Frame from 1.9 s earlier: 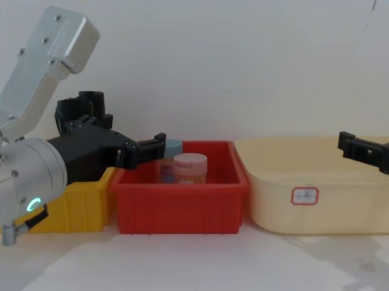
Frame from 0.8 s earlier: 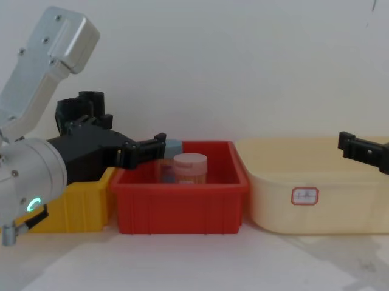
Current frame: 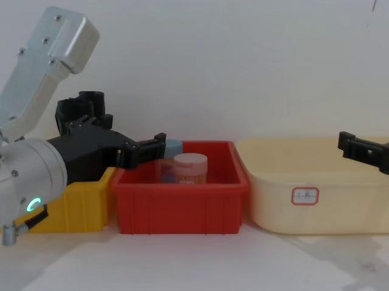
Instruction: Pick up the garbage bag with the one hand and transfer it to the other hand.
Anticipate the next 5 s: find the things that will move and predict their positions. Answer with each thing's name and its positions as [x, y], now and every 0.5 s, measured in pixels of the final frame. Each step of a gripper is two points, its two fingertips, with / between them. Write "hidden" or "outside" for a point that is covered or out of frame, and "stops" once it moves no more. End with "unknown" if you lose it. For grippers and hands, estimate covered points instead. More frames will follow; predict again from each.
left gripper: [163, 150]/[109, 121] [165, 142]/[111, 115] [101, 136]/[43, 119] [56, 138]/[16, 123] [27, 136]/[0, 123] [23, 131]/[0, 120] stops
right gripper: [342, 142]/[388, 130] [336, 136]/[388, 124] [294, 111]/[343, 102] [233, 106]/[272, 101] [182, 110]/[212, 105] [161, 130]/[184, 124] [167, 155]/[184, 146] [174, 169]/[189, 159] [173, 173]/[188, 162] stops

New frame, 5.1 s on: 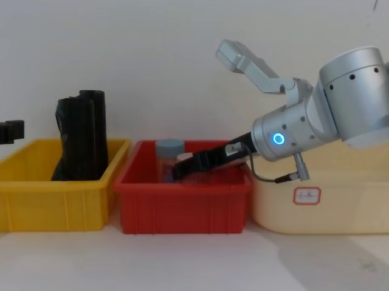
pink-lidded toothpick jar: [193, 181] [193, 181] [193, 181] [200, 139] [207, 97] [228, 59] [262, 77] [312, 134] [342, 176] [332, 175] [335, 175]
right gripper: [174, 173]/[185, 164] [174, 173]/[185, 164] [174, 173]/[185, 164] [182, 130]/[193, 124] [189, 87]/[200, 84] [208, 50]/[219, 50] [242, 63]/[252, 62] [289, 104]/[298, 100] [308, 118]/[317, 113] [315, 122]/[323, 117] [316, 124]/[324, 118]

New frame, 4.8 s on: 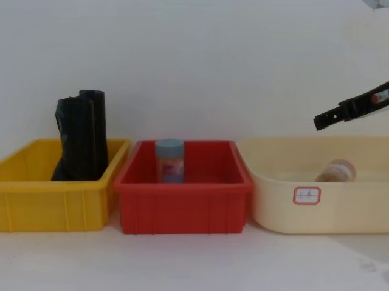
black garbage bag roll: [77, 152] [77, 152] [77, 152] [77, 152] [77, 152] [77, 152] [77, 152] [77, 152] [75, 152] [70, 152] [68, 152]
left gripper: outside outside outside [39, 145]/[5, 132] [60, 143]/[28, 131] [81, 141]/[51, 130] [98, 143]/[70, 132] [104, 150]/[79, 137] [100, 152]/[81, 140] [92, 152]/[82, 144] [87, 151]/[82, 146]

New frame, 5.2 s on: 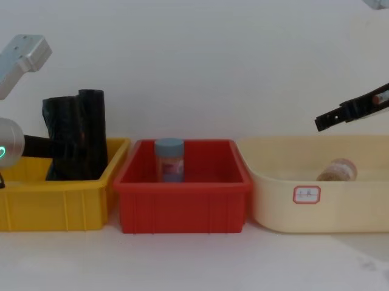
black garbage bag roll: [68, 152] [68, 152] [77, 126] [86, 100] [95, 75] [135, 73] [175, 71] [209, 69] [212, 70] [202, 74] [205, 71]
left gripper: [87, 151]/[82, 146] [87, 151]/[82, 146] [97, 126]/[91, 122] [106, 101]/[99, 98] [116, 76]/[108, 73] [156, 75]/[148, 73] [196, 74]/[189, 72] [231, 73]/[225, 72] [234, 73]/[228, 72] [224, 78]/[218, 76] [226, 74]/[220, 73]
right gripper: [317, 124]/[325, 119] [317, 124]/[325, 119] [316, 118]/[324, 113] [315, 111]/[324, 107] [314, 105]/[323, 101] [305, 87]/[315, 84] [296, 69]/[307, 67] [286, 53]/[298, 52] [267, 33]/[281, 34] [243, 22]/[259, 24] [216, 21]/[234, 23]

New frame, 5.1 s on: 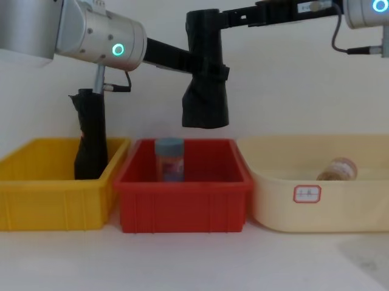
black garbage bag roll: [205, 70] [209, 68] [211, 69] [214, 70] [216, 70] [217, 70] [216, 70] [216, 70] [216, 70] [217, 70] [229, 66]
left gripper: [227, 73]/[221, 72] [231, 71]/[225, 70] [233, 73]/[227, 71] [235, 73]/[229, 72] [238, 73]/[232, 72] [238, 73]/[232, 72] [238, 73]/[232, 72] [238, 73]/[232, 72] [238, 73]/[231, 71] [243, 73]/[230, 71] [246, 73]/[228, 70]
right gripper: [211, 21]/[229, 23] [202, 22]/[220, 24] [194, 25]/[211, 26] [187, 27]/[205, 28] [183, 28]/[201, 28] [182, 28]/[199, 28] [186, 28]/[198, 28] [189, 27]/[196, 28] [189, 27]/[196, 28] [191, 27]/[199, 27] [203, 25]/[210, 26]

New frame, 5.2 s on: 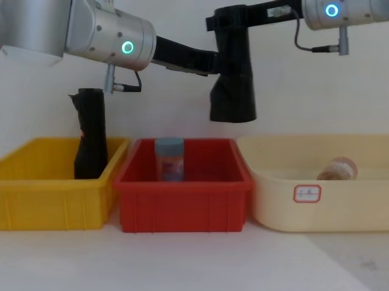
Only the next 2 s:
black garbage bag roll: [233, 65] [270, 69] [314, 124] [324, 170] [310, 190]
right gripper: [208, 24]/[215, 25] [245, 31]/[252, 31] [281, 51]/[289, 50] [305, 71]/[314, 68] [324, 85]/[332, 81]

